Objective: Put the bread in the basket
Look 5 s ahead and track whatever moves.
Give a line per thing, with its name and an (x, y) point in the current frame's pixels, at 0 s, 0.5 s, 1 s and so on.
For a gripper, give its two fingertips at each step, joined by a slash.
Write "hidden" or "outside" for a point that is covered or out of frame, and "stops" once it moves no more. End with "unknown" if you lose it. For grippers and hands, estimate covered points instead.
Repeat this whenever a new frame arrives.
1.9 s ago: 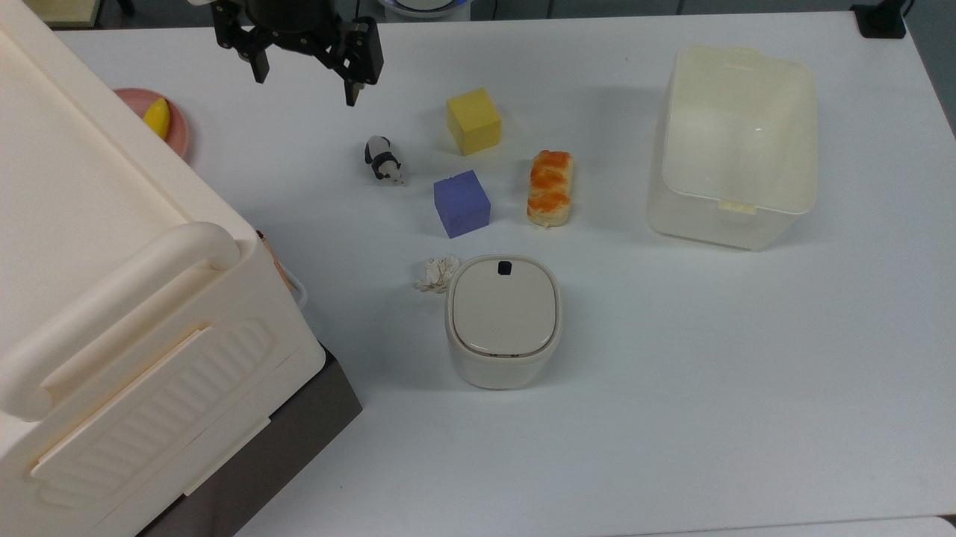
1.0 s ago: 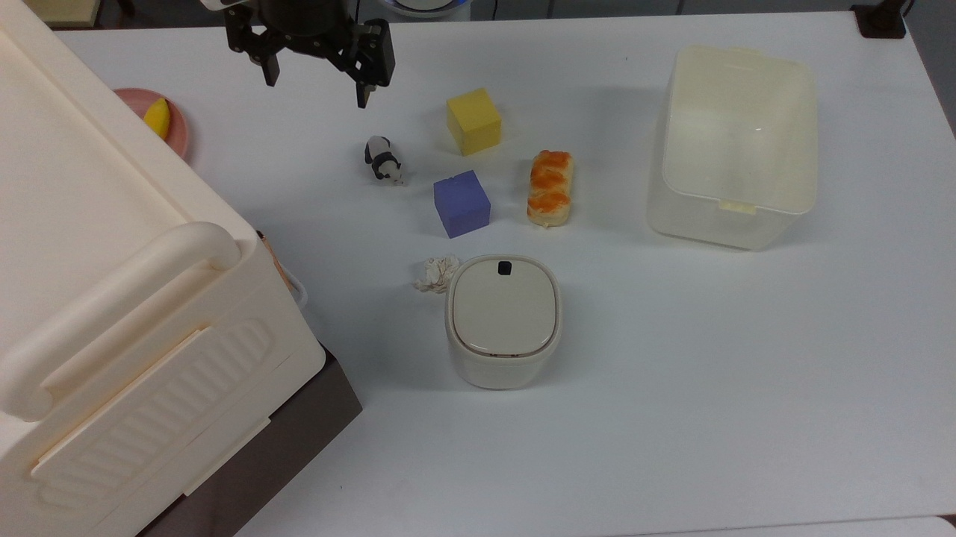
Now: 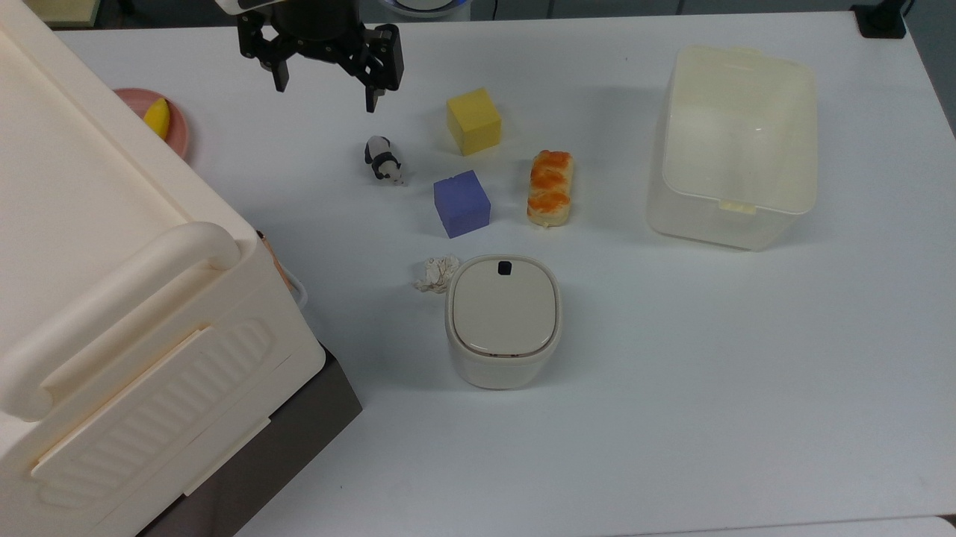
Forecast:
gripper: (286, 89)/(368, 107) (292, 82)/(373, 99) (293, 80)/(374, 97) (312, 74)/(392, 89) (359, 36)/(440, 47) (451, 62)/(525, 61) (474, 122)/(539, 108) (517, 148)/(569, 123) (534, 171)/(585, 147) (529, 185)/(584, 166) (520, 184)/(579, 177)

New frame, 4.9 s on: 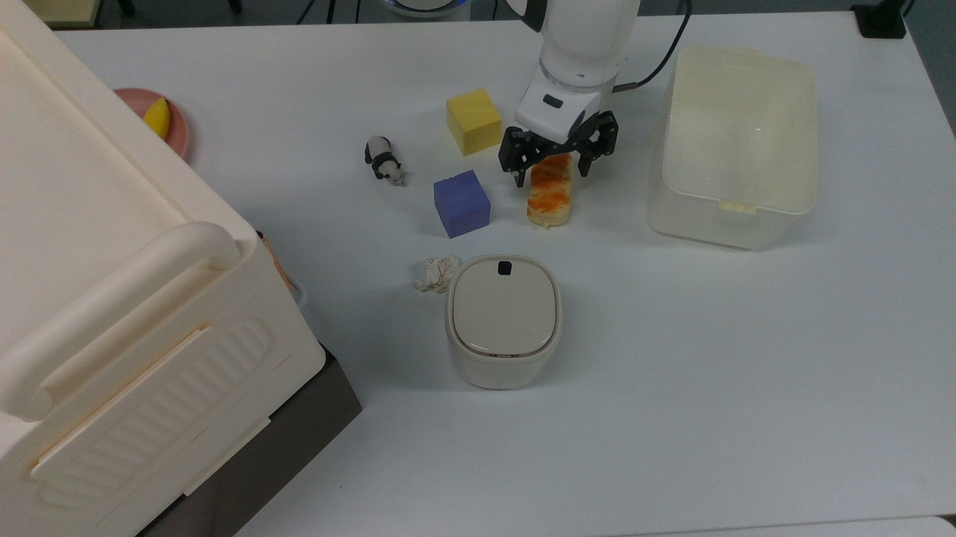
toasted bread loaf: (550, 188) (550, 188) (547, 189) (549, 187) (561, 172) (591, 132) (667, 98) (751, 72) (723, 120) (690, 168) (686, 176)
gripper: (522, 184)/(581, 174) (516, 186)/(576, 182) (525, 189)/(566, 186) (542, 190)/(550, 190) (558, 170)/(566, 170) (575, 124)/(583, 124) (669, 88)/(677, 86) (750, 68)/(758, 65) (738, 81)/(777, 62) (729, 81)/(785, 54) (679, 99)/(745, 77)

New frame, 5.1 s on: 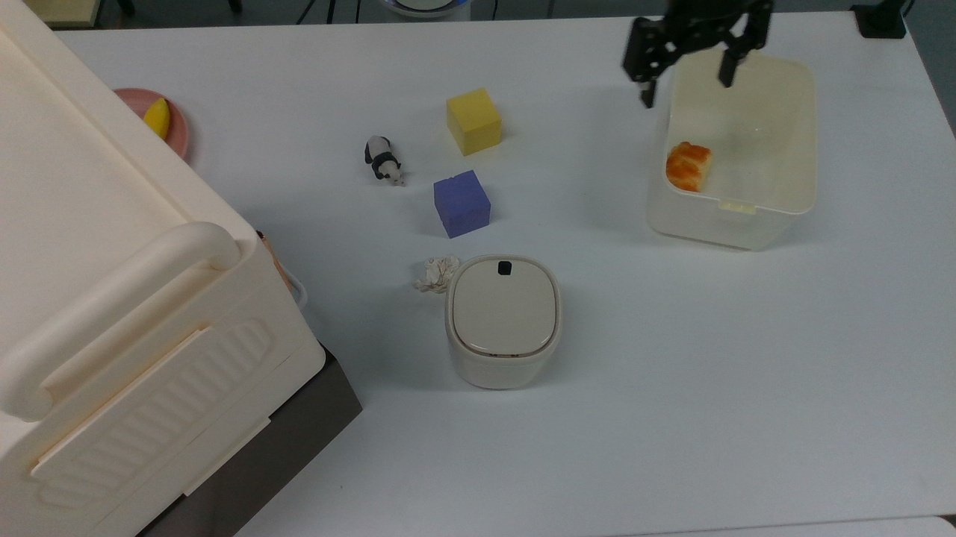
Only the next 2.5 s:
gripper: (650, 101)/(720, 82) (457, 90)/(544, 84) (382, 54)/(470, 55) outside/(480, 2) (377, 6)/(465, 13) (343, 5)/(431, 15)

